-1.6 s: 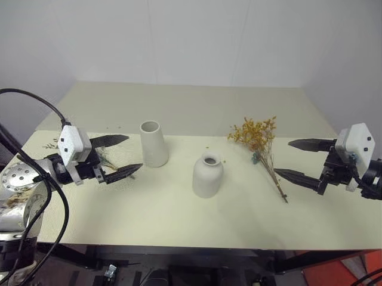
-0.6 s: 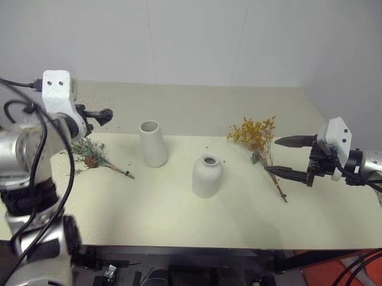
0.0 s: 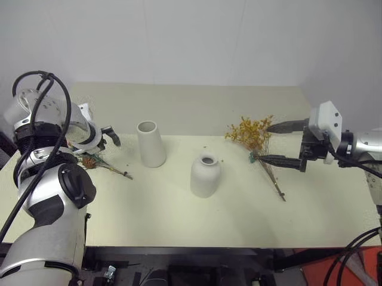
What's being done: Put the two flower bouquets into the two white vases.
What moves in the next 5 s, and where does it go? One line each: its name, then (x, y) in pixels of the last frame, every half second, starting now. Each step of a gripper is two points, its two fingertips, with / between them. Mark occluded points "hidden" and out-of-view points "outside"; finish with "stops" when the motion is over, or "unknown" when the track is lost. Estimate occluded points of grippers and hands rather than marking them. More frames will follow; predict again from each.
green dried flower bouquet: (85, 155) (85, 155) (85, 155) (84, 151) (81, 104) (79, 31) (133, 21) (153, 33) (147, 43) (144, 58) (141, 89)
left gripper: (119, 145)/(99, 148) (124, 159)/(104, 163) (125, 170)/(108, 174) (115, 167)/(111, 169) (102, 138)/(100, 140) (97, 80)/(99, 83) (145, 68)/(148, 70) (153, 90)/(155, 92) (147, 100)/(149, 102) (145, 108)/(147, 112) (138, 114)/(146, 122)
right gripper: (266, 130)/(257, 157) (249, 123)/(243, 152) (237, 119)/(232, 148) (238, 123)/(233, 152) (228, 118)/(222, 144) (201, 103)/(190, 122) (190, 113)/(178, 126) stops

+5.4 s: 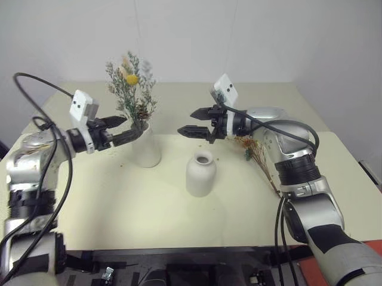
green dried flower bouquet: (133, 98) (130, 104) (128, 106) (126, 107) stops
yellow dried flower bouquet: (254, 147) (254, 147) (254, 147) (254, 147) (254, 147) (252, 145) (250, 131) (257, 36) (254, 44) (231, 53) (220, 68)
left gripper: (127, 119)/(143, 132) (136, 101)/(153, 122) (191, 108)/(201, 128) (217, 120)/(224, 139) (227, 123)/(235, 142) (217, 136)/(223, 156) (214, 139)/(218, 160) (190, 130)/(191, 154) (184, 141)/(184, 166) (184, 146)/(184, 170) (183, 146)/(184, 170)
right gripper: (190, 116)/(177, 130) (209, 116)/(196, 131) (244, 121)/(229, 135) (261, 142)/(249, 152) (263, 167)/(257, 174) (263, 170)/(260, 173) (263, 159)/(261, 162) (237, 83)/(234, 85) (221, 99)/(218, 101) (203, 114)/(199, 116) (198, 124)/(195, 126)

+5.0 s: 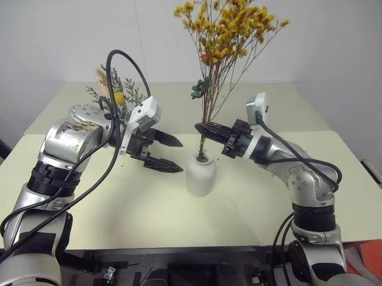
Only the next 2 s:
yellow dried flower bouquet: (220, 68) (189, 104) (207, 124) stops
left gripper: (183, 146)/(184, 170) (185, 146)/(186, 170) (185, 146)/(186, 170) (153, 142)/(158, 167) (109, 151)/(121, 175)
right gripper: (198, 124)/(195, 126) (199, 127)/(187, 139) (224, 143)/(213, 161) (252, 154)/(244, 174) (264, 147)/(255, 165)

